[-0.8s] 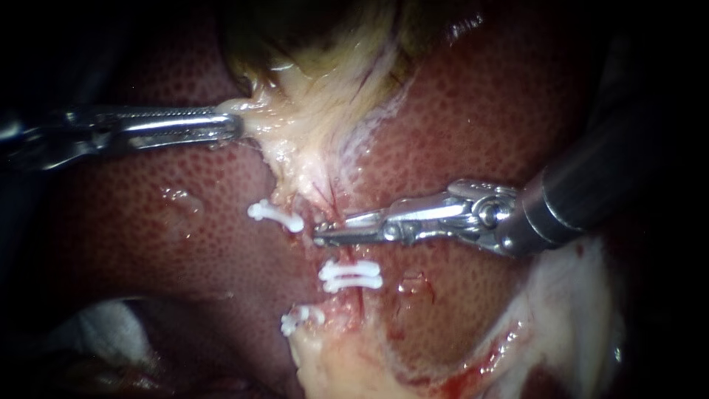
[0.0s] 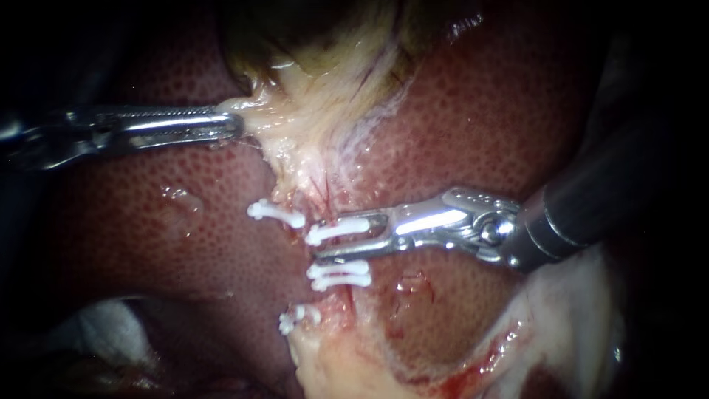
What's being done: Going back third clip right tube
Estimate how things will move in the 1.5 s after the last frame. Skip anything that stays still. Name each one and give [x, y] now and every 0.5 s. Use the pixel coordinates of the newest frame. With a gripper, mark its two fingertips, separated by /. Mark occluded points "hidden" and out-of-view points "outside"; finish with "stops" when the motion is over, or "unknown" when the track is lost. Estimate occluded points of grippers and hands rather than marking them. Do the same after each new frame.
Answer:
white surgical clip: [337, 231] [337, 229] [336, 231] [351, 231]
left gripper: [241, 119]/[241, 132] [241, 119]/[241, 132] [239, 122]/[239, 135] [270, 139]/[269, 152]
right gripper: [336, 218]/[316, 258] [356, 215]/[350, 265] [400, 205]/[402, 260] [419, 196]/[422, 255]

